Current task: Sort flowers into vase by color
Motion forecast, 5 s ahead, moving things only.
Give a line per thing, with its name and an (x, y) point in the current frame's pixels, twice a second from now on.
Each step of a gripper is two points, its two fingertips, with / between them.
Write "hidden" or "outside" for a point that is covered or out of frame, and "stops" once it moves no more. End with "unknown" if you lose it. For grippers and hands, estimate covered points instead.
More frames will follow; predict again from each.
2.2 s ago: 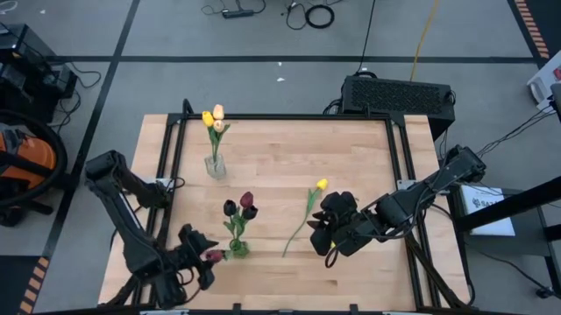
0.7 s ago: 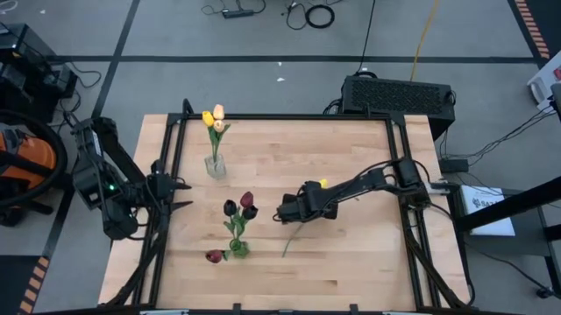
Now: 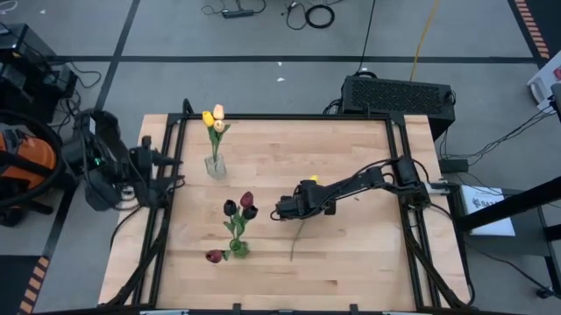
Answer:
yellow tulip: (305, 210) (308, 170) (303, 148) (298, 125) (293, 109) (283, 117) (275, 132) (270, 134) (267, 135) (266, 133) (242, 124)
robot's left gripper: (184, 164)/(186, 177) (181, 151)/(183, 164) (179, 145)/(182, 157) (191, 168)/(193, 182) (230, 150)/(234, 164) (266, 132)/(267, 145) (271, 128)/(271, 142) (275, 130)/(276, 143) (277, 134)/(277, 138) (277, 136)/(277, 137) (256, 123)/(257, 124)
robot's right gripper: (306, 206)/(307, 206) (306, 169)/(306, 169) (315, 130)/(315, 130) (297, 113)/(297, 113) (290, 114)/(290, 114) (279, 123)/(279, 123) (275, 139)/(275, 139) (266, 143)/(266, 143) (266, 143)/(266, 142) (266, 142)/(267, 138) (279, 135)/(280, 124)

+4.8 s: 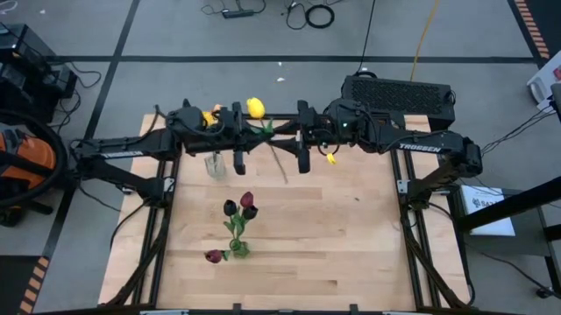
yellow tulip: (265, 131) (212, 116) (186, 118) (187, 124) (191, 124) (197, 129) (201, 136) (202, 138) stops
robot's left gripper: (274, 133)/(274, 134) (223, 115)/(223, 116) (190, 116)/(190, 117) (200, 123)/(201, 124) (198, 119)/(199, 120) (204, 124)/(205, 125) (206, 132)/(207, 133) (205, 133)/(206, 134) stops
robot's right gripper: (269, 141)/(270, 132) (294, 133)/(298, 123) (294, 137)/(299, 130) (290, 131)/(295, 125) stops

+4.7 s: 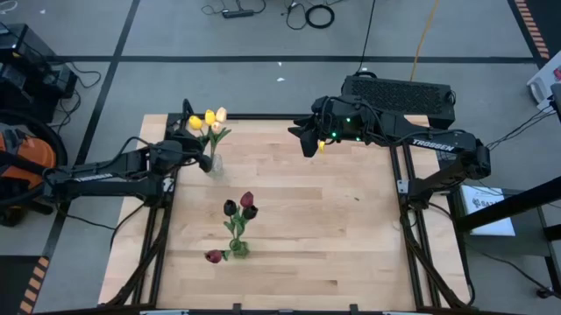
robot's left gripper: (208, 137)/(210, 138) (208, 135)/(210, 137) (205, 131)/(211, 137) (202, 142)/(207, 149) (194, 144)/(198, 151) (194, 143)/(199, 150) (183, 149)/(187, 157) (199, 159)/(200, 167) (219, 169)/(218, 178) (217, 178)/(215, 187) (217, 181)/(215, 190)
robot's right gripper: (289, 129)/(293, 123) (289, 129)/(293, 123) (289, 129)/(293, 123) (289, 129)/(294, 123) (298, 144)/(298, 143) (309, 162)/(309, 160) (321, 174)/(321, 173) (316, 174)/(316, 173) (309, 179)/(309, 177) stops

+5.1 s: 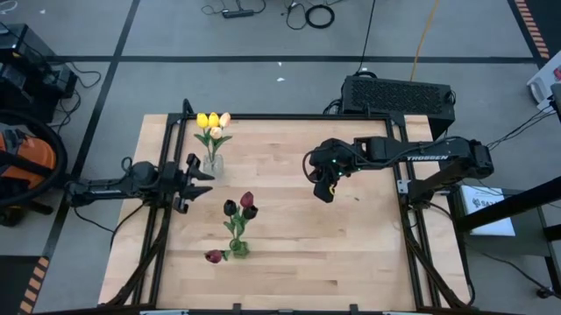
robot's right gripper: (309, 178)/(310, 177) (309, 178)/(309, 177) (305, 177)/(305, 176) (320, 181)/(321, 180) (337, 177)/(337, 176) (345, 179)/(345, 177) (353, 183)/(353, 181) stops

